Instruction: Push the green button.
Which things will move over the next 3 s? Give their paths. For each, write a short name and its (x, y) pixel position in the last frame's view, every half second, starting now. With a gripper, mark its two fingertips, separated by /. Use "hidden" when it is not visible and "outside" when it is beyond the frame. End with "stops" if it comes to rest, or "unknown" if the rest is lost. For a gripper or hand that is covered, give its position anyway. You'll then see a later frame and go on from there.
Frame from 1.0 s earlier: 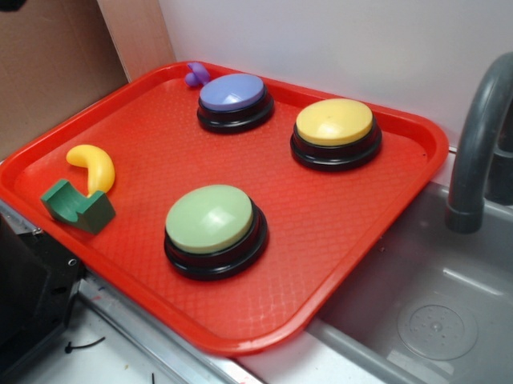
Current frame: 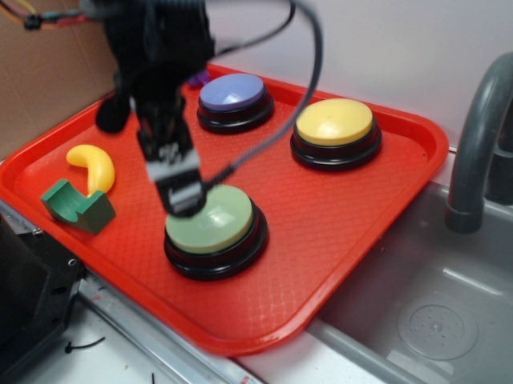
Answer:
robot's right gripper: (177, 146)/(196, 195) (166, 211)/(181, 262) (187, 195)/(205, 244) (224, 201)/(244, 247) (170, 143)/(193, 184) (129, 105)/(156, 138) (121, 86)/(149, 117)

